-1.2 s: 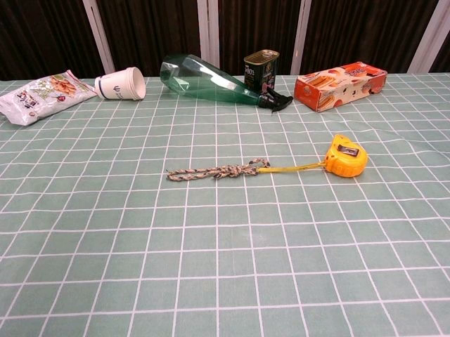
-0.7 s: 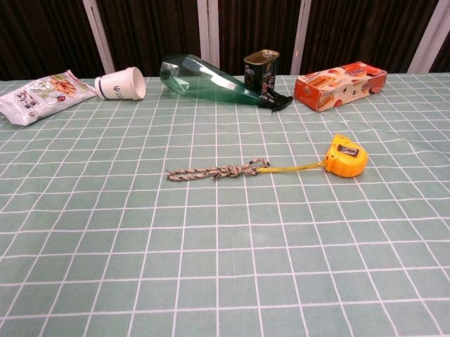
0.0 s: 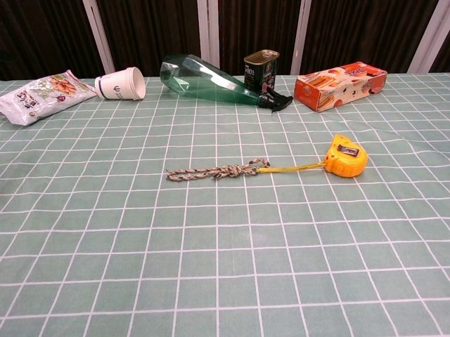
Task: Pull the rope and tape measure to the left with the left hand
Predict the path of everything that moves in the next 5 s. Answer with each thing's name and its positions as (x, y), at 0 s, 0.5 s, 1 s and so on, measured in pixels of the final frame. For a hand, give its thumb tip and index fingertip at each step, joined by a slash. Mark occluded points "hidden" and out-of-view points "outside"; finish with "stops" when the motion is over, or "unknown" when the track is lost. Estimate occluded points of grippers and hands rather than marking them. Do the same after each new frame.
braided rope: (219, 171) (219, 171) (219, 171) (219, 171) (219, 171) (219, 171) (215, 166) (171, 156) (82, 143) (0, 134) hidden
yellow tape measure: (343, 158) (343, 158) (343, 158) (343, 158) (343, 158) (343, 158) (341, 158) (299, 161) (203, 165) (96, 170) (31, 171)
robot hand: outside (115, 145)/(139, 112) (169, 167)/(179, 154) (169, 178)/(177, 168) (173, 180)/(177, 174) (174, 181)/(175, 176) (166, 172)/(168, 168) (115, 153)/(118, 150) outside outside outside

